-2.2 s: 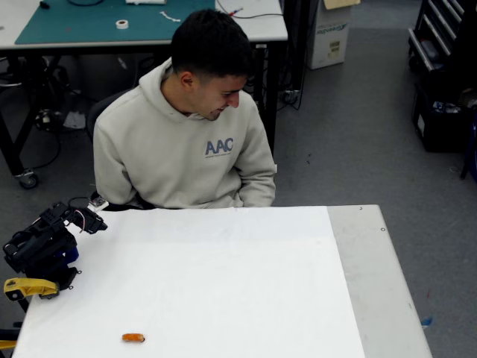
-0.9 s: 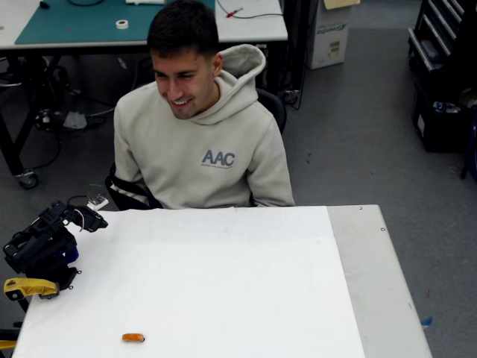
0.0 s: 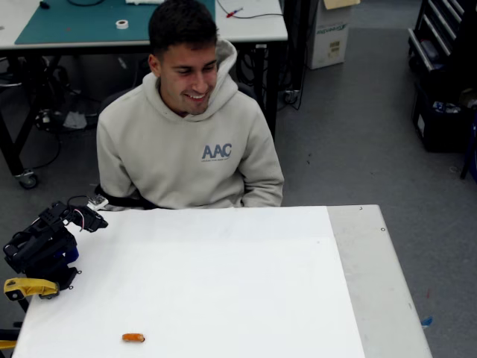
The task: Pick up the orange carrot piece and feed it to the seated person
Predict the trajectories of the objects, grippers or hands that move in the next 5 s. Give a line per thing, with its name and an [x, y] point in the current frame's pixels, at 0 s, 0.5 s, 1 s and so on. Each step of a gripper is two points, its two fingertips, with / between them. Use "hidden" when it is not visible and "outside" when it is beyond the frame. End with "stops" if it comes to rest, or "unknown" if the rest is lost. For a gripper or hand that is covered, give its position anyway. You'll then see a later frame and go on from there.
gripper: [108, 225]/[108, 225] [108, 225]/[108, 225] [108, 226]/[108, 226] [108, 225]/[108, 225] [108, 226]/[108, 226] [110, 222]/[110, 222] [121, 221]/[121, 221] [135, 238]/[135, 238] [141, 262]/[141, 262] [144, 286]/[144, 286] [143, 304]/[143, 304]

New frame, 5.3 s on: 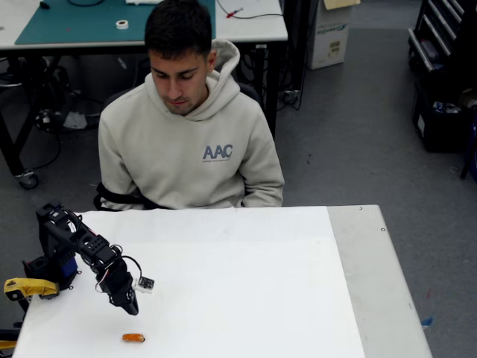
orange carrot piece: [133, 338] [133, 338] [133, 338] [133, 338] [134, 339] [134, 338] [142, 317] [163, 263] [184, 210] [187, 169] [179, 137]
gripper: [138, 314]/[138, 314] [131, 330]/[131, 330] [132, 332]/[131, 335] [132, 333]/[126, 349] [132, 338]/[127, 351] [132, 338]/[131, 342] [135, 335]/[134, 339] [164, 298]/[165, 301] [190, 224]/[192, 225] [188, 151]/[189, 150] [180, 120]/[181, 119]

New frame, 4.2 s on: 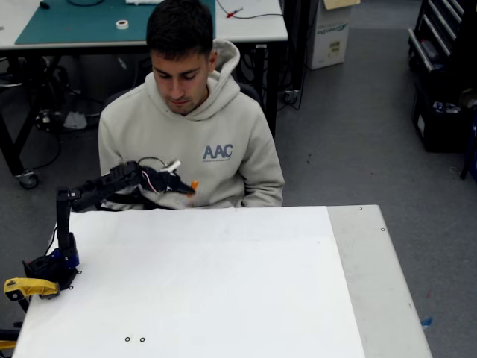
orange carrot piece: [192, 189] [184, 156] [176, 124] [174, 113] [174, 108] [172, 105] [174, 101] stops
gripper: [193, 195]/[195, 195] [188, 137]/[189, 137] [180, 121]/[181, 119] [175, 113]/[175, 110] [177, 108]/[177, 105] [176, 106]/[175, 103] [185, 113]/[182, 102] [210, 145]/[210, 140] [204, 161]/[204, 161] [174, 168]/[174, 168] [143, 198]/[143, 198]

